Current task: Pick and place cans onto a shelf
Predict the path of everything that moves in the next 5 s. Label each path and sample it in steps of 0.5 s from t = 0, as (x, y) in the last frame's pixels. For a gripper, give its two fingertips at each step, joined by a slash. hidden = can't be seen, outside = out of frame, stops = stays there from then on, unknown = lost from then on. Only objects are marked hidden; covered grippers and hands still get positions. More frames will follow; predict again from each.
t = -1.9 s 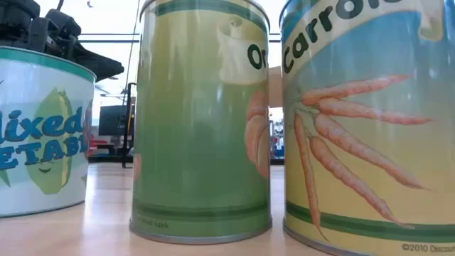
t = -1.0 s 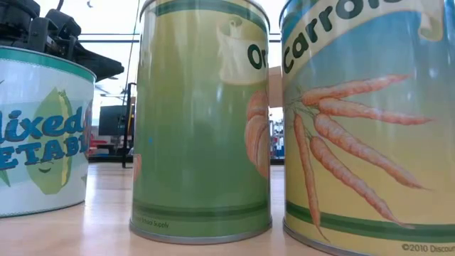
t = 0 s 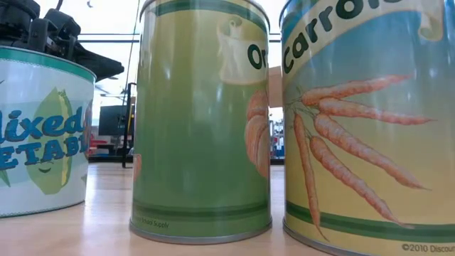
robot's left gripper: (124, 70)/(121, 66) (126, 61)/(125, 58) (116, 16)/(113, 7) outside (109, 4)/outside (116, 9)/outside (113, 2)/outside (112, 1)/outside (113, 2)/outside (112, 3)/outside (112, 9)/outside
robot's right gripper: (352, 63)/(357, 74) (352, 63)/(357, 74) (361, 22)/(364, 44) (370, 8)/(366, 36) outside/(363, 18) outside/(354, 1) outside/(376, 13) (411, 9)/(410, 38) (432, 2)/(420, 25) (452, 23)/(427, 42) outside/(428, 64)

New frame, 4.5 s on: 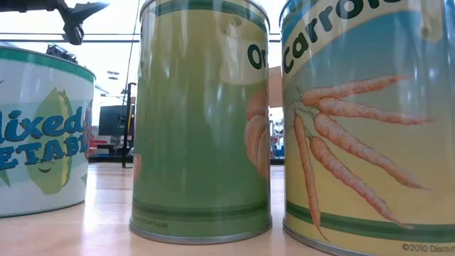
robot's right gripper: (452, 23)/(427, 42) outside/(428, 64) outside/(406, 85) (436, 94)/(387, 109) (433, 119)/(394, 128) outside/(442, 50) outside outside/(312, 7) (306, 41)/(320, 52) (304, 54)/(319, 61) (308, 41)/(323, 55)

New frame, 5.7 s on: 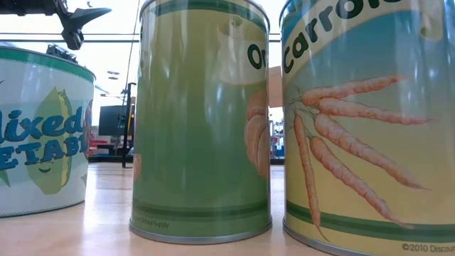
robot's left gripper: (112, 9)/outside (112, 9)/outside (112, 9)/outside (112, 9)/outside (112, 9)/outside (112, 8)/outside (112, 7)/outside (112, 7)/outside (111, 5)/outside (111, 5)/outside outside
robot's right gripper: (317, 25)/(313, 47) (317, 27)/(311, 48) (327, 32)/(302, 45) (320, 29)/(292, 40) (314, 38)/(291, 49) (307, 40)/(308, 55) (309, 46)/(321, 57) (310, 45)/(324, 57) (301, 41)/(317, 56) (266, 11)/(282, 31) outside

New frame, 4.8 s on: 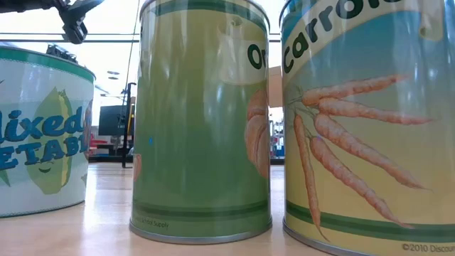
robot's right gripper: outside outside outside outside outside outside outside outside/(281, 27) (424, 41)/(308, 72) (412, 87)/(315, 102) (332, 50)/(272, 69)

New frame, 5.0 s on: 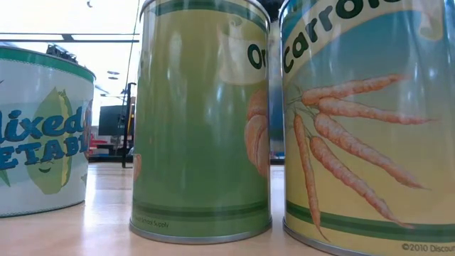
blue labeled can: (279, 91) hidden hidden (252, 4) (268, 11) (278, 26) (284, 34) (289, 40) (293, 41) (296, 41) hidden
robot's right gripper: (332, 50)/(272, 69) outside/(201, 5) outside outside outside (313, 2)/(281, 22) (321, 15)/(285, 35) (312, 21)/(276, 31) (305, 12)/(278, 31) outside/(271, 20) outside/(273, 8)

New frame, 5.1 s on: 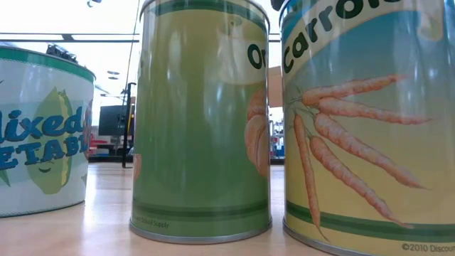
robot's right gripper: outside/(277, 1) outside outside/(253, 5) outside outside outside/(241, 7) (276, 8)/(261, 22) (303, 13)/(280, 25) (291, 7)/(272, 19) outside outside

